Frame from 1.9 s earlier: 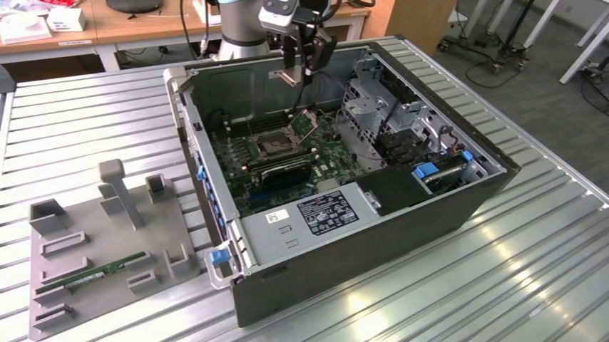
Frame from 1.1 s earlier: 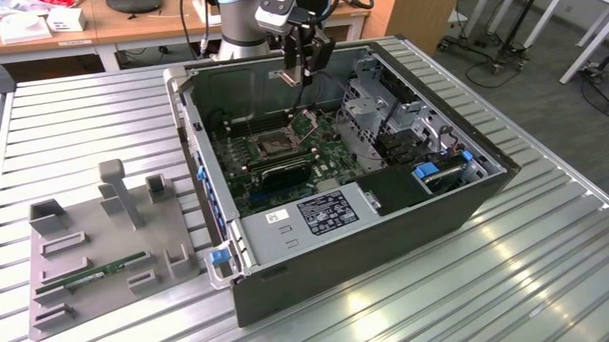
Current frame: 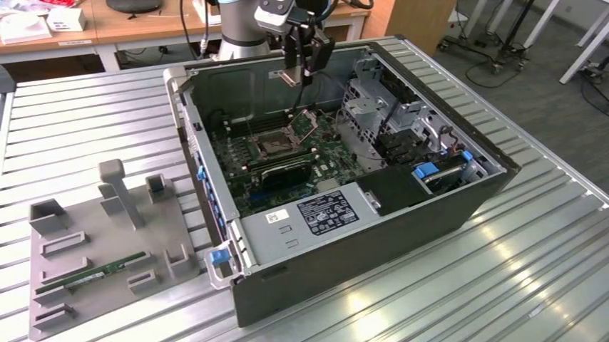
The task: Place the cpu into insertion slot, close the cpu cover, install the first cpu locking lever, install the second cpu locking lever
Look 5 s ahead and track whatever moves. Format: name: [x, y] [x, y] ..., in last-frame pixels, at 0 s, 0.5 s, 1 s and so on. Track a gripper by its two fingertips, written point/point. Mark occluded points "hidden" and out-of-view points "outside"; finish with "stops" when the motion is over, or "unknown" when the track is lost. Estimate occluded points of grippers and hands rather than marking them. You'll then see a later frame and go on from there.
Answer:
silver square CPU: [296, 75] [296, 76] [296, 77] [296, 77] [295, 77] [293, 79] [291, 81] [289, 83] [287, 85] stops
black two-finger gripper: [290, 68]/[305, 85] [291, 69]/[305, 85] [292, 69]/[304, 86] [292, 69]/[304, 87] [292, 69]/[304, 87] [290, 71]/[302, 89] [288, 73]/[300, 90] [286, 76]/[298, 93] [285, 78]/[297, 95] stops

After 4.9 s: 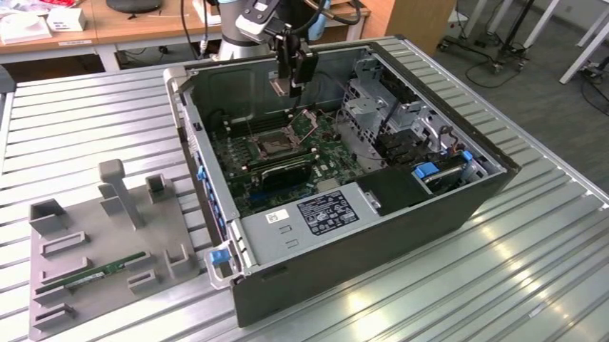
silver square CPU: [285, 86] [285, 88] [284, 90] [283, 93] [282, 97] [282, 100] [282, 101] [282, 103] [282, 107] [282, 111] [282, 114]
black two-finger gripper: [283, 79]/[294, 96] [282, 80]/[294, 97] [281, 82]/[294, 99] [281, 86]/[293, 103] [280, 89]/[292, 107] [280, 92]/[291, 110] [280, 93]/[291, 111] [280, 95]/[291, 113] [280, 99]/[291, 117] [280, 103]/[290, 120] [280, 107]/[290, 124]

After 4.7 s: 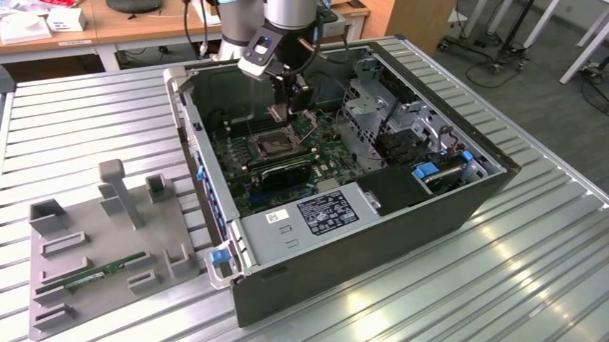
silver square CPU: [282, 112] [282, 116] [281, 119] [281, 122] [281, 124] [280, 127] [278, 129] [277, 130] stops
black two-finger gripper: [280, 105]/[290, 122] [280, 108]/[290, 125] [279, 111]/[290, 128] [279, 114]/[289, 131] [279, 117]/[289, 134] [278, 119]/[287, 136] [276, 121]/[286, 138] [276, 122]/[285, 139] stops

